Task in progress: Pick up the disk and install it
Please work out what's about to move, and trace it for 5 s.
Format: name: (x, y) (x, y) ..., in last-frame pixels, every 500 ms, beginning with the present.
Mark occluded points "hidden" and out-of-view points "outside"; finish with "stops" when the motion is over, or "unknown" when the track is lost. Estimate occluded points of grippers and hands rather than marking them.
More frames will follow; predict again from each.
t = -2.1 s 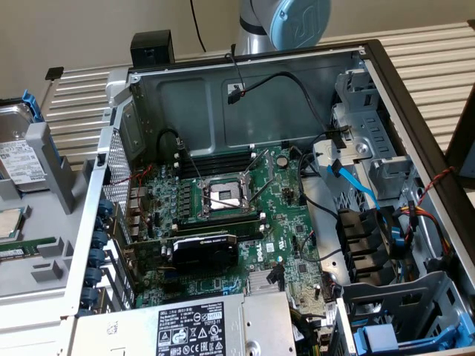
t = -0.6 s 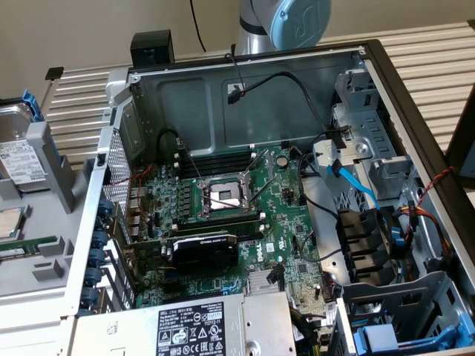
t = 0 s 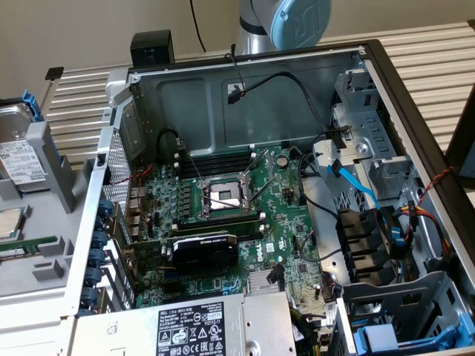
hard disk in blue caddy: (18, 150) (17, 148) (17, 146) (16, 143) (13, 134) (11, 124) (8, 114) (6, 105) (5, 93) (4, 82) (4, 71)

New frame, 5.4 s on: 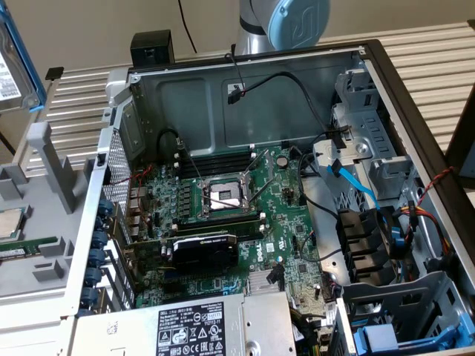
hard disk in blue caddy: (3, 62) (3, 51) (4, 40) (5, 30) (8, 22) (11, 17) (14, 15) (19, 14) (31, 12) (44, 9) (55, 6)

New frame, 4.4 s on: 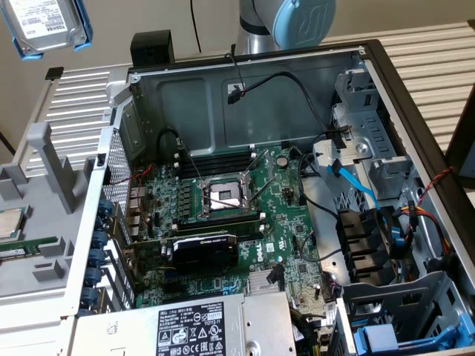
hard disk in blue caddy: (42, 10) (53, 7) (64, 4) (77, 3) (89, 1) (97, 1) (108, 1) (117, 1) (123, 2) (129, 4) (132, 6)

